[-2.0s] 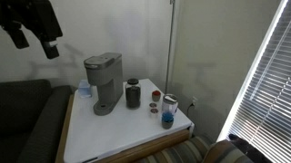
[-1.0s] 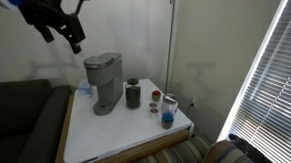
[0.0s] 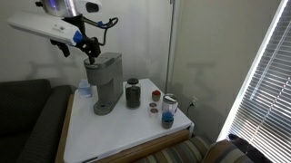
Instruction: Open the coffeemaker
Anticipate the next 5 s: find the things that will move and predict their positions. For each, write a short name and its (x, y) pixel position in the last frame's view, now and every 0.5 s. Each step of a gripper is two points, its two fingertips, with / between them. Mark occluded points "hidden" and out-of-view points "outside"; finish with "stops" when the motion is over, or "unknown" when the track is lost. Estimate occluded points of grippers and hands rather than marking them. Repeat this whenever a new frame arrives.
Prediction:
gripper: (92, 63)/(69, 56) (104, 69)/(83, 65) (106, 76)/(88, 72) (96, 78)/(89, 76) (88, 71)/(88, 71) (89, 71)/(88, 71) (91, 72)/(90, 72) (93, 68)/(93, 68) (93, 63)/(93, 63) (92, 58)/(92, 58) (94, 58)/(94, 58)

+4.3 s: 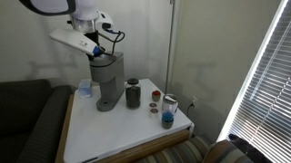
gray coffeemaker: (109, 79) (109, 79) (109, 78) (109, 78) (109, 77) (110, 76) (110, 75) stops
gripper: (92, 60)/(92, 59) (93, 58)/(93, 58) (96, 57)/(96, 57) (97, 52)/(96, 52) (98, 49)/(98, 49) (99, 44)/(99, 44) (100, 41)/(100, 40) (102, 38)/(101, 38) (105, 34)/(104, 33) (107, 33)/(107, 33) (107, 33)/(107, 33)

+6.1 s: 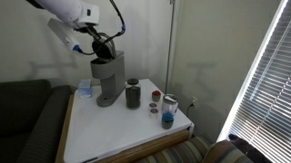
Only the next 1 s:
gripper: (98, 38)/(98, 38) (89, 48)/(89, 48) (73, 78)/(73, 77)

